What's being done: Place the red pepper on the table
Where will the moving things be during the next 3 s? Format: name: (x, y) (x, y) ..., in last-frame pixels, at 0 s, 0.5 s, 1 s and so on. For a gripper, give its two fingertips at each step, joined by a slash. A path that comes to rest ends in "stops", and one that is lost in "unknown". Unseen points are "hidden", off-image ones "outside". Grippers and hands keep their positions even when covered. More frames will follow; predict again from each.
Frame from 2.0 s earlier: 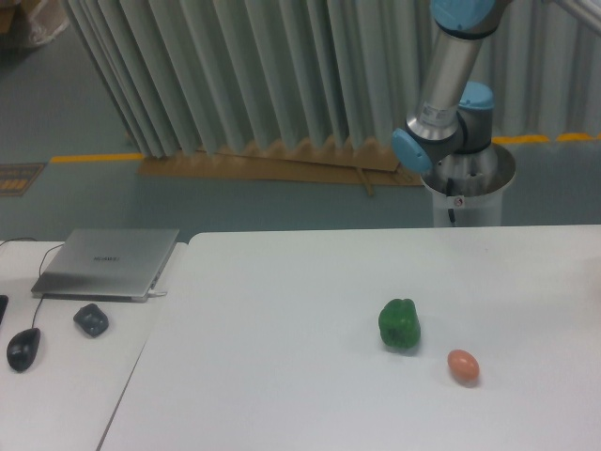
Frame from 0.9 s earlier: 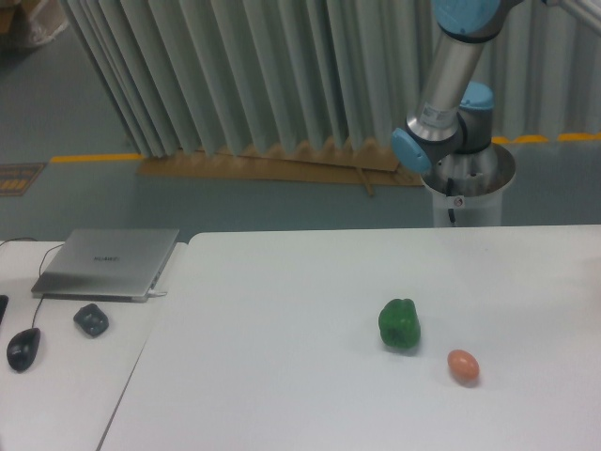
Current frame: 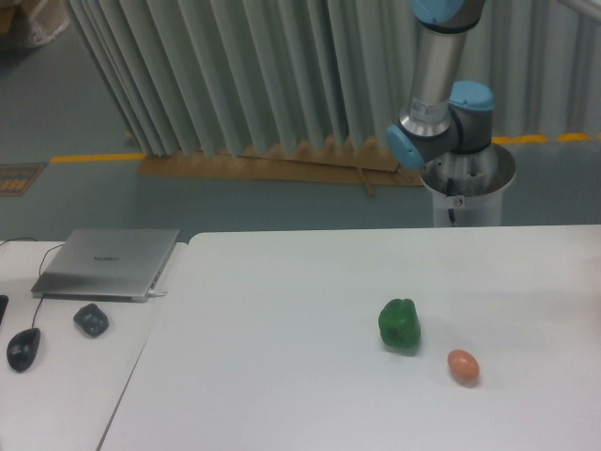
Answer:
red bell pepper: hidden (551, 293) (548, 314) (550, 341) (554, 348) stops
black two-finger gripper: outside (536, 276)/(575, 298) (533, 296)/(572, 319) (534, 322)/(567, 344) (535, 317)/(570, 344) (530, 291)/(575, 328) (524, 272)/(568, 307)

